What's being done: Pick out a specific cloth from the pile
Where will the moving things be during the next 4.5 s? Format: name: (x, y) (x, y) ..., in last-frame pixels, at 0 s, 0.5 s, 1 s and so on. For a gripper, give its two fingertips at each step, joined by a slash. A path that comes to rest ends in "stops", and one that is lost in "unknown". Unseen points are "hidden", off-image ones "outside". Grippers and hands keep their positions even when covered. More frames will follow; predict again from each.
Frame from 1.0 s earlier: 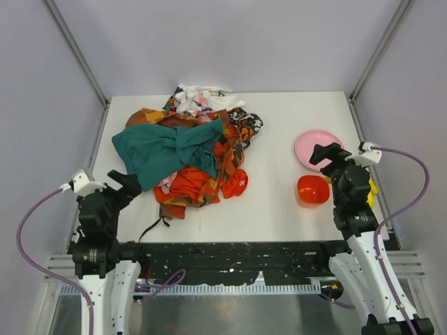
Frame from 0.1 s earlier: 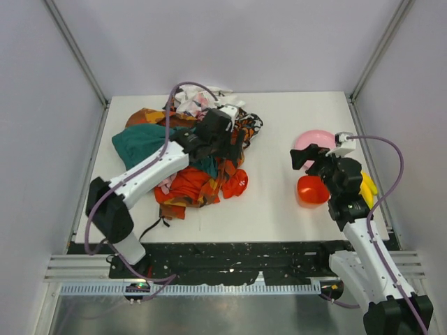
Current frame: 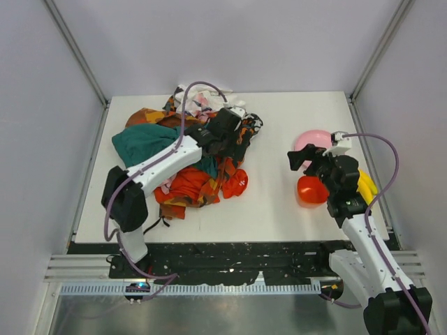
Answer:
plain orange cloth: (199, 184) (199, 184) (197, 182) (195, 183) (216, 157) (271, 101) (320, 74) (309, 75) (303, 100) (305, 104)
teal cloth: (166, 150) (166, 150) (148, 158) (146, 159) (145, 160) (143, 163) (143, 163) (145, 160) stops
orange camouflage cloth: (194, 156) (194, 156) (179, 155) (177, 155) (176, 156) (173, 158) (174, 158) (178, 161) stops
left gripper: (247, 134)/(239, 158) (240, 140)/(233, 151) (177, 133)/(173, 139) (169, 135)/(165, 141) (165, 139)/(161, 144) (161, 141)/(157, 147) (165, 136)/(163, 146) (166, 116)/(174, 144) (157, 118)/(170, 144) (149, 123)/(166, 149)
right gripper: (291, 167)/(307, 146) (284, 172)/(296, 149) (246, 175)/(248, 152) (216, 184)/(212, 165) (241, 143)/(237, 131) (296, 64)/(294, 45) (334, 29)/(338, 10) (334, 44)/(341, 24) (307, 78)/(317, 57) (307, 80)/(320, 57)

